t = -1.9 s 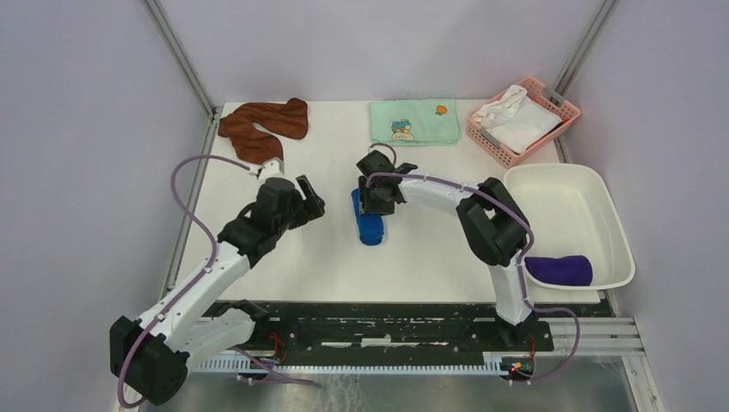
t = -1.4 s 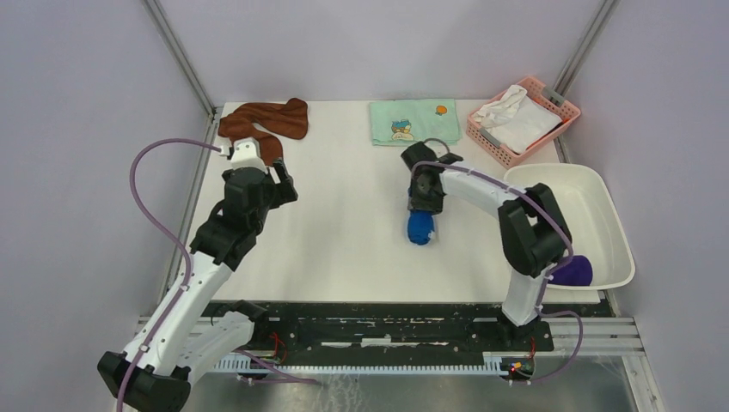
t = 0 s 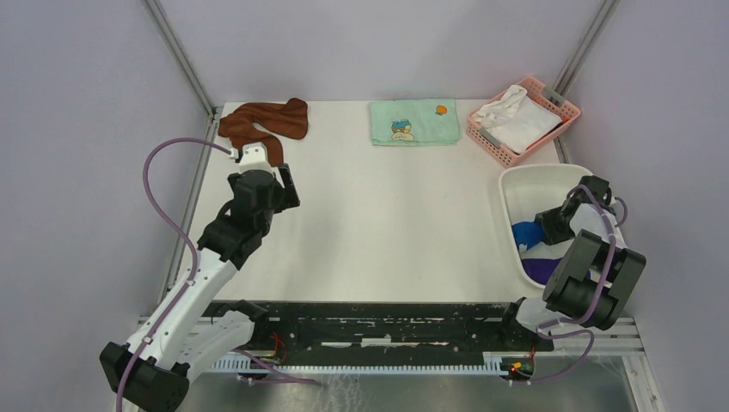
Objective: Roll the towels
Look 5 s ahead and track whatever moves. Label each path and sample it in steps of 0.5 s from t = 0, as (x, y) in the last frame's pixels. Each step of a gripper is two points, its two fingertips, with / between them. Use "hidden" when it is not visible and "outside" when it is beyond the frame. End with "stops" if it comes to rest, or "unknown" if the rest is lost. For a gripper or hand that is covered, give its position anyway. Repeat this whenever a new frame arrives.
blue rolled towel: (536, 232) (543, 246) (546, 251) stops
brown towel: (263, 127) (263, 127) (263, 127) (263, 127) (263, 127) (263, 127) (263, 127) (263, 127) (283, 144) (339, 189) (351, 198)
robot's left gripper: (261, 191)/(291, 185) (261, 191)/(291, 185) (261, 191)/(291, 185) (262, 191)/(292, 185) (262, 192)/(292, 186) (265, 193)/(295, 188) (258, 175)/(282, 167) (270, 151)/(284, 146) (293, 175)/(294, 175) (395, 232)/(410, 235) (321, 198)/(340, 191)
robot's right gripper: (536, 226)/(541, 237) (544, 240)/(549, 251) (543, 246)/(549, 259) (542, 242)/(551, 263) (543, 236)/(554, 263) (537, 208)/(552, 238) (483, 179)/(503, 195) (459, 186)/(480, 194) (453, 189)/(474, 195) (441, 198)/(463, 201) (391, 219)/(408, 211)

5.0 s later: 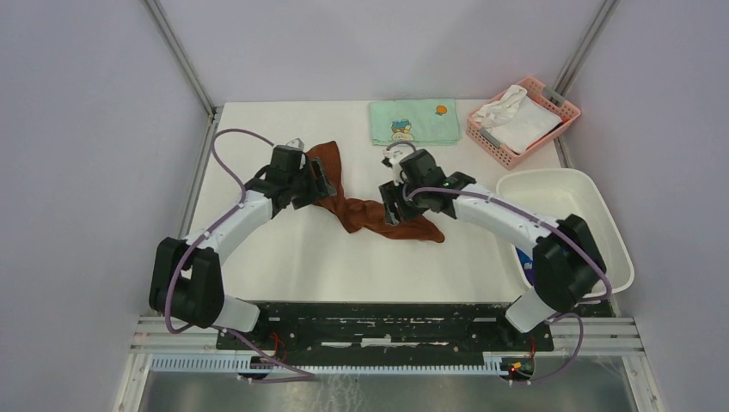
brown towel: (352, 199) (352, 199) (352, 199) (352, 199) (336, 208) (322, 224) (319, 229) (319, 229) (319, 229) (328, 217) (339, 195)
robot's left gripper: (318, 199)/(336, 192) (304, 200)/(321, 190) (306, 195)/(323, 186) (315, 171)/(332, 161) (303, 198)/(319, 187) (270, 210)/(288, 197) (271, 185)/(283, 178) (275, 186)/(284, 181) (277, 187)/(283, 184) (268, 174)/(268, 174) (201, 126)/(201, 126)
robot's right gripper: (387, 219)/(403, 211) (363, 217)/(374, 209) (374, 212)/(379, 209) (386, 210)/(386, 210) (410, 218)/(410, 218) (422, 231)/(422, 231) (420, 233)/(420, 233) (419, 234)/(419, 234) (420, 236)/(420, 236) (437, 218)/(437, 218) (469, 187)/(469, 187)

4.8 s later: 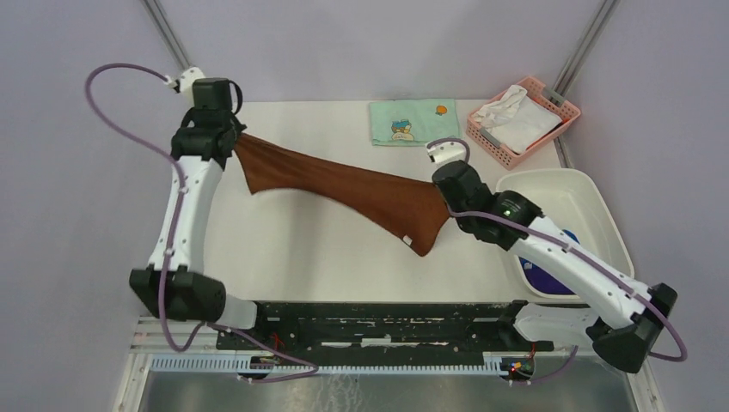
brown towel: (347, 190) (319, 207) (354, 229) (362, 209) (363, 209) (363, 218) (365, 224) (366, 230) (367, 233) (363, 224) (358, 225)
robot's left gripper: (226, 128)/(226, 128) (170, 149)/(170, 149) (235, 168)/(235, 168) (272, 152)/(272, 152) (270, 164)/(270, 164) (259, 198)/(259, 198) (265, 226)/(265, 226) (260, 210)/(260, 210) (264, 233)/(264, 233) (262, 226)/(262, 226) (252, 220)/(252, 220)
robot's right gripper: (458, 191)/(458, 191) (477, 205)/(477, 205) (461, 189)/(461, 189) (458, 175)/(458, 175) (462, 172)/(462, 172) (462, 204)/(462, 204) (467, 233)/(467, 233) (469, 224)/(469, 224) (469, 245)/(469, 245) (459, 242)/(459, 242) (457, 234)/(457, 234)

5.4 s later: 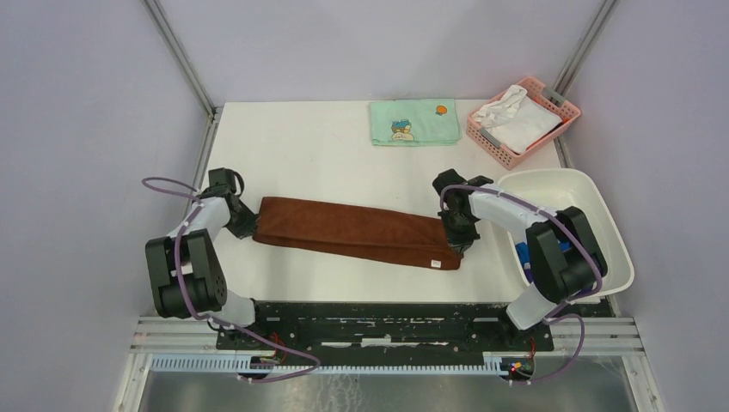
robot's left gripper: (254, 232)/(254, 232) (250, 221)/(250, 221) (256, 240)/(256, 240) (240, 231)/(250, 222) (266, 226)/(275, 221) (260, 233)/(266, 228) (262, 212)/(277, 204) (276, 205)/(292, 199) (274, 211)/(290, 206) stops
robot's right gripper: (457, 253)/(457, 253) (454, 237)/(454, 237) (454, 258)/(454, 258) (447, 249)/(463, 248) (448, 224)/(457, 225) (451, 225)/(458, 227) (432, 221)/(442, 220) (399, 250)/(404, 245) (394, 254)/(397, 250) (395, 252)/(395, 252) (395, 257)/(395, 257)

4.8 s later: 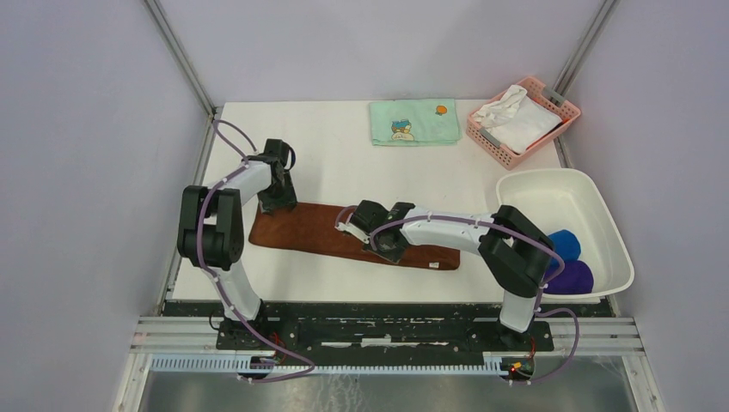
brown towel: (355, 233) (355, 235) (355, 237) (355, 238) (354, 239) (354, 237) (353, 235) (357, 231) (361, 226) (362, 226) (371, 225)
robot's left gripper: (272, 214)/(289, 210) (272, 214)/(289, 210) (306, 209)/(324, 208) (347, 239)/(361, 243) (337, 247)/(353, 250) (381, 231)/(396, 236) (315, 210)/(331, 207) (280, 221)/(292, 214) (270, 206)/(290, 195) (253, 201)/(277, 192) (252, 201)/(276, 193)
robot's right gripper: (395, 255)/(395, 255) (393, 268)/(397, 260) (431, 237)/(444, 232) (445, 231)/(459, 231) (443, 225)/(454, 226) (439, 218)/(449, 219) (440, 221)/(450, 222) (454, 208)/(463, 210) (458, 209)/(472, 211) (455, 229)/(468, 231) (460, 230)/(460, 230)

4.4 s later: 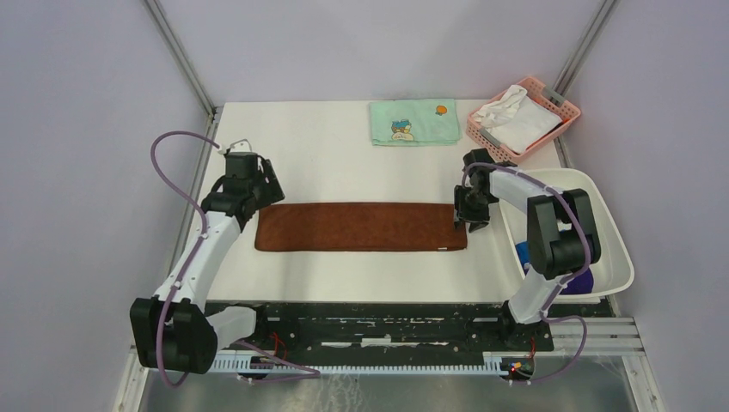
brown towel: (361, 226) (370, 225) (378, 223) (375, 222) (357, 225) (351, 228) (348, 227) stops
robot's left gripper: (254, 200)/(277, 191) (252, 201)/(276, 193) (253, 201)/(276, 193) (267, 213)/(289, 205) (286, 238)/(302, 230) (295, 240)/(302, 236) (295, 240)/(302, 236) (289, 240)/(299, 235) (296, 221)/(311, 216) (304, 249)/(310, 246) (294, 239)/(304, 231)
robot's right gripper: (456, 228)/(469, 230) (460, 231)/(460, 231) (485, 205)/(485, 205) (430, 196)/(430, 196) (352, 207)/(352, 207) (330, 218)/(330, 218) (317, 216)/(317, 216) (311, 236)/(321, 231) (374, 217)/(385, 215) (383, 235)/(392, 234) (382, 228)/(390, 228)

